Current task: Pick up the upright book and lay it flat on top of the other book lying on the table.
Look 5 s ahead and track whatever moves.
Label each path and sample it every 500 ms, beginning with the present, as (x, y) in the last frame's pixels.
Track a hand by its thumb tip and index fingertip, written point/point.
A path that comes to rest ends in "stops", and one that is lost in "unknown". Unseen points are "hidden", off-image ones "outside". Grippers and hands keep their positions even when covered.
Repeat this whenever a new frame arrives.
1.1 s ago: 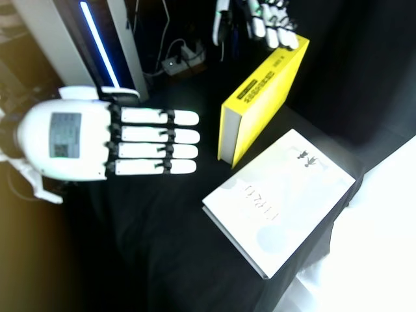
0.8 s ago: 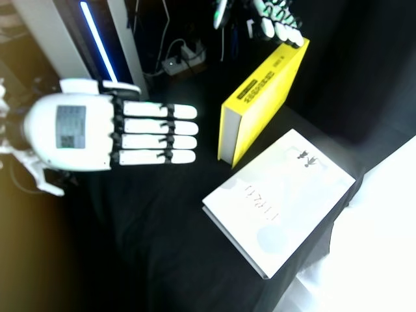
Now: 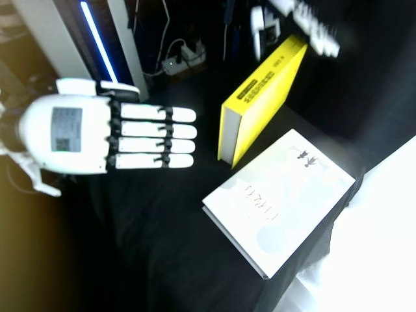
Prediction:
yellow book: (259, 101) (235, 100) (224, 90) (212, 98) (205, 89) (208, 84) (216, 91) (244, 111) (270, 170) (274, 168) (278, 165)
left robot hand: (139, 92)/(196, 116) (138, 93)/(195, 117) (138, 67)/(200, 82) (170, 53)/(231, 47) (183, 61)/(235, 54) (180, 65)/(211, 66) (179, 72)/(212, 80) (205, 72)/(246, 68) (263, 123)/(308, 125) (260, 129)/(302, 133) (258, 135)/(295, 140)
right robot hand: (259, 60)/(319, 52) (242, 52)/(268, 67) (229, 30)/(256, 51) (224, 33)/(249, 64) (211, 23)/(235, 41) (209, 15)/(250, 20) (216, 23)/(292, 3) (214, 26)/(268, 9) (215, 43)/(267, 25) (218, 43)/(269, 26) (221, 43)/(271, 26)

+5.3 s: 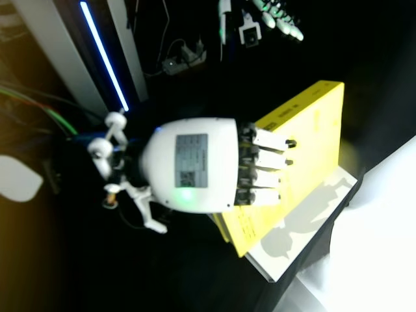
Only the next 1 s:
yellow book: (281, 164) (294, 173) (297, 183)
left robot hand: (256, 138)/(291, 145) (244, 140)/(298, 164) (208, 104)/(278, 138)

